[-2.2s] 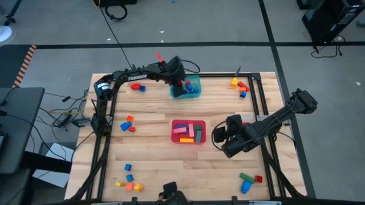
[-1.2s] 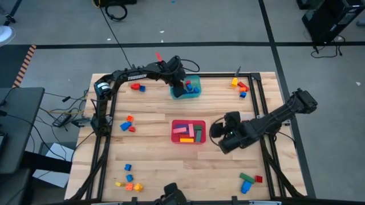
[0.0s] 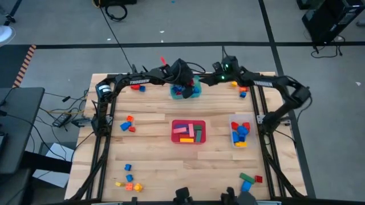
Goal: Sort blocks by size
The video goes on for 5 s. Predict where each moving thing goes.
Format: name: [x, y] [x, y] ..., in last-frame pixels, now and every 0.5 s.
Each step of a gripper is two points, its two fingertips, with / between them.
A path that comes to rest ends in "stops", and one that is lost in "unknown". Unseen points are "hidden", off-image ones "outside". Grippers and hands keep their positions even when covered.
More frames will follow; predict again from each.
robot's left gripper: [192, 81]/[194, 87] [192, 78]/[196, 84] [189, 80]/[193, 86] [190, 82]/[193, 88] [190, 82]/[194, 88] [182, 82]/[188, 88] [185, 78]/[193, 87] [192, 75]/[199, 85] [190, 82]/[196, 93] [176, 76]/[185, 85] [149, 90]/[159, 98]
robot's right gripper: [198, 81]/[201, 80] [193, 81]/[195, 78] [194, 81]/[197, 78] [192, 84]/[194, 80] [193, 82]/[195, 79] [194, 83]/[196, 79] [194, 82]/[196, 79] [192, 79]/[195, 74] [193, 82]/[195, 78] [203, 76]/[206, 72] [215, 81]/[219, 77]

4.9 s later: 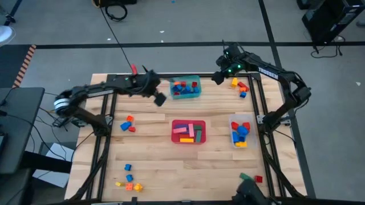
long blue block: [125, 126] [125, 126] [125, 126] [125, 126] [125, 126] [125, 126] [125, 126] [135, 121] [148, 116] [164, 112] [181, 108]
robot's left gripper: [154, 88]/[163, 96] [125, 105]/[134, 113] [119, 113]/[127, 123] [123, 119]/[130, 129] [122, 121]/[126, 130] [123, 123]/[127, 132] [123, 126]/[125, 131] [129, 124]/[132, 128] [149, 114]/[152, 118] [165, 108]/[168, 112] [183, 107]/[185, 111]
robot's right gripper: [211, 80]/[215, 77] [219, 85]/[225, 82] [214, 100]/[220, 97] [213, 102]/[219, 99] [211, 101]/[217, 98] [210, 103]/[216, 99] [210, 102]/[216, 99] [210, 103]/[216, 99] [205, 103]/[211, 99] [195, 111]/[197, 106] [194, 104]/[194, 100]

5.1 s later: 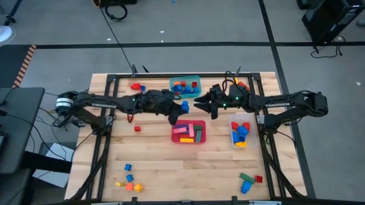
long blue block: [185, 107] [191, 107] [197, 106] [201, 106] [201, 106] [202, 105] [207, 100] hidden hidden hidden hidden
robot's left gripper: [185, 108]/[187, 111] [194, 108]/[195, 111] [200, 107]/[202, 110] [202, 108]/[203, 112] [201, 108]/[203, 112] [201, 106]/[203, 113] [199, 104]/[200, 111] [181, 100]/[183, 107] [167, 108]/[169, 115] [165, 117]/[166, 124] [165, 118]/[166, 125]
robot's right gripper: [194, 105]/[194, 100] [194, 108]/[193, 101] [194, 107]/[193, 102] [194, 106]/[193, 102] [194, 106]/[193, 103] [194, 105]/[194, 102] [201, 99]/[201, 95] [224, 106]/[227, 103] [238, 126]/[242, 125] [236, 129]/[243, 128] [233, 129]/[239, 129]

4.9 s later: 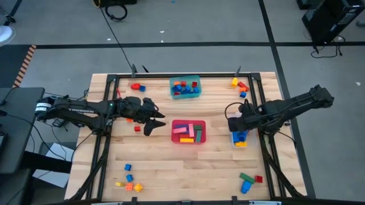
long green block: [247, 178] [247, 178] hidden hidden hidden hidden hidden hidden [196, 133] stops
robot's right gripper: [235, 127]/[241, 126] [235, 155]/[240, 154] [239, 179]/[244, 174] [242, 180]/[246, 173] [241, 176]/[244, 173] [229, 161]/[231, 158] [192, 129]/[195, 126] [188, 133]/[191, 130] [190, 129]/[195, 125] [217, 148]/[224, 145] [235, 149]/[243, 147]

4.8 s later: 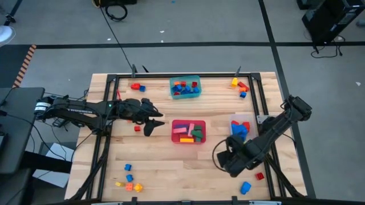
robot's left gripper: [163, 116]/[165, 123] [164, 115]/[166, 122] [164, 111]/[166, 118] [164, 102]/[168, 109] stops
robot's right gripper: [229, 155]/[236, 153] [236, 134]/[246, 132] [244, 109]/[254, 109] [240, 97]/[249, 97] [239, 95]/[248, 96] [239, 94]/[247, 96] [240, 93]/[248, 95] [241, 93]/[246, 95] [237, 98]/[243, 99] [239, 97]/[244, 99] [238, 94]/[247, 95]

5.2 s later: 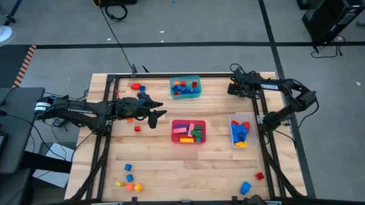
robot's left gripper: [164, 104]/[167, 111] [164, 104]/[167, 111] [164, 104]/[167, 111] [163, 104]/[167, 110] [163, 103]/[167, 110] [163, 104]/[167, 110] [163, 104]/[167, 110] [157, 108]/[161, 115] [151, 115]/[156, 120] [149, 132]/[156, 136] [141, 155]/[149, 158]
robot's right gripper: [238, 94]/[245, 95] [238, 96]/[243, 97] [232, 93]/[237, 95] [213, 73]/[216, 73] [188, 72]/[192, 70] [186, 86]/[190, 84] [187, 89]/[193, 85] [200, 90]/[207, 85] [219, 120]/[226, 117] [223, 134]/[230, 130] [225, 140]/[231, 135]

